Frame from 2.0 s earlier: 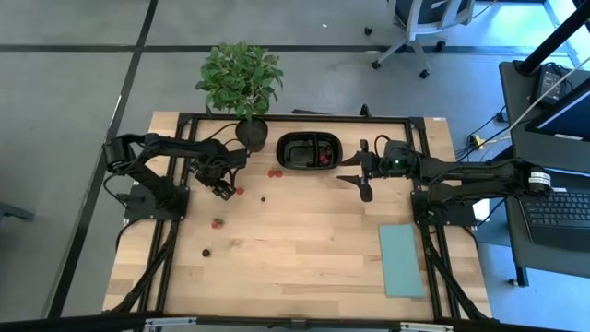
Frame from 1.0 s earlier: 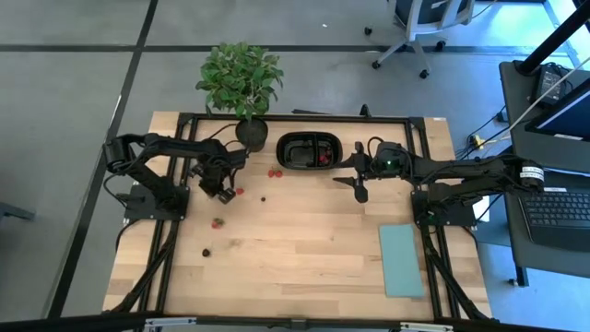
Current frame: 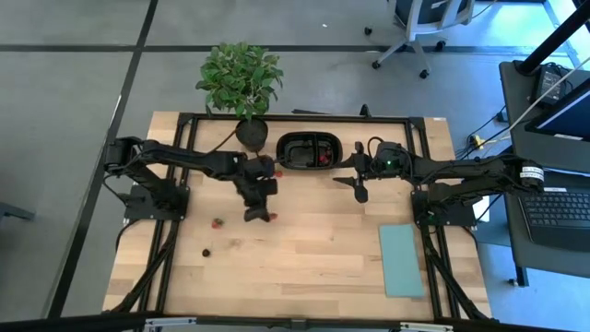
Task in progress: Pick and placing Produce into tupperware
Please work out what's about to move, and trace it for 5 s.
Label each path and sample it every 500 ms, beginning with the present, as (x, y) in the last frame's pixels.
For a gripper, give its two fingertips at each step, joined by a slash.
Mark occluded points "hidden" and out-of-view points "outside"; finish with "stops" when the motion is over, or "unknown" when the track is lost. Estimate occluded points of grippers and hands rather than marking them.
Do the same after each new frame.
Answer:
red strawberry: (273, 216) (308, 193) hidden hidden hidden hidden hidden (298, 157) stops
robot's left gripper: (270, 221)/(270, 221) (306, 192)/(306, 192) (307, 155)/(307, 155) (302, 148)/(302, 148) (303, 150)/(303, 150) (302, 148)/(304, 152) (298, 145)/(301, 152) (271, 161)/(274, 168) (266, 188)/(268, 196) (250, 198)/(252, 205) (238, 200)/(241, 208)
robot's right gripper: (333, 179)/(333, 168) (334, 180)/(334, 169) (334, 181)/(334, 170) (334, 181)/(334, 170) (335, 182)/(335, 171) (335, 182)/(335, 171) (343, 150)/(347, 140) (360, 125)/(367, 117) stops

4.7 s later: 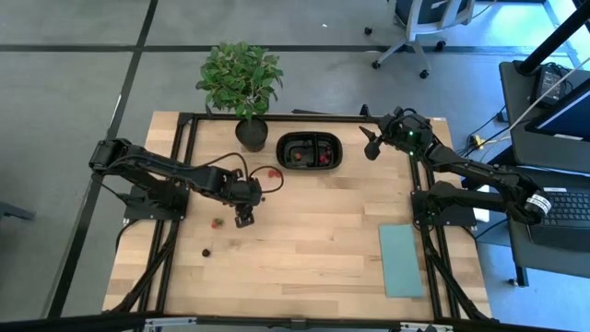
robot's left gripper: (250, 197)/(252, 205) (229, 204)/(233, 211) (225, 214)/(229, 221) (219, 210)/(226, 221) (220, 212)/(226, 223) (218, 216)/(223, 224) (221, 216)/(224, 222) stops

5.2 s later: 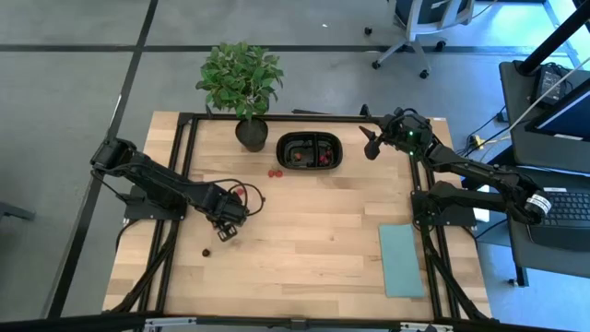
strawberry with green leaves: hidden hidden (284, 195) (301, 174) hidden hidden hidden hidden (300, 162) stops
robot's left gripper: (223, 218)/(223, 218) (251, 219)/(251, 219) (288, 190)/(288, 190) (305, 159)/(305, 159) (311, 149)/(311, 149) (308, 153)/(308, 153) (308, 154)/(308, 156) (306, 149)/(308, 156) (290, 160)/(291, 171) (257, 176)/(260, 186) (240, 186)/(243, 196)

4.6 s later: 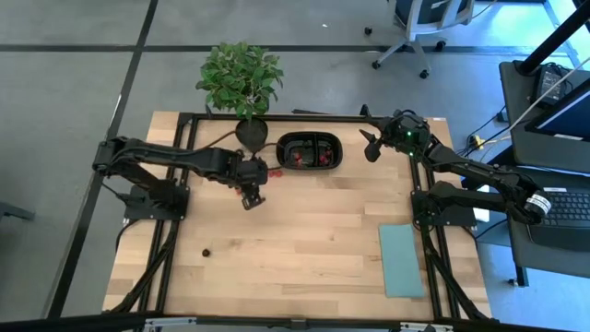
red strawberry: (240, 191) hidden hidden hidden hidden hidden hidden hidden hidden hidden (295, 154)
robot's left gripper: (252, 176)/(256, 187) (236, 187)/(240, 196) (239, 185)/(244, 193) (239, 182)/(244, 190) (239, 182)/(244, 190) (239, 183)/(244, 190) (238, 185)/(243, 193) (237, 187)/(242, 195) (242, 190)/(243, 194) (262, 185)/(263, 189) (295, 155)/(297, 160)

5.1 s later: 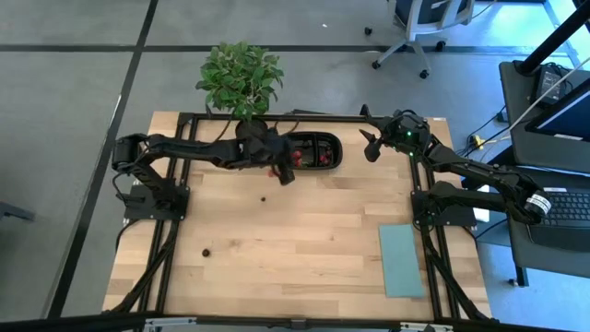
red strawberry: (295, 154) (300, 148) (301, 151) (301, 152) (301, 152) (307, 146) stops
robot's left gripper: (297, 151)/(299, 156) (299, 146)/(302, 151) (300, 149)/(303, 153) (301, 151)/(304, 155) (301, 151)/(304, 155) (300, 149)/(305, 157) (293, 152)/(297, 162) (270, 164)/(274, 173) stops

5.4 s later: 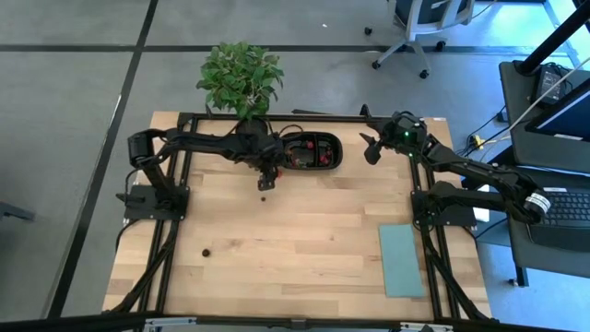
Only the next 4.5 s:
robot's left gripper: (275, 164)/(276, 177) (272, 168)/(273, 181) (272, 170)/(273, 183) (272, 174)/(272, 181) (273, 176)/(273, 182) (273, 177)/(273, 182) (274, 175)/(274, 180) (287, 165)/(288, 171) (293, 147)/(295, 153) (296, 150)/(297, 155)

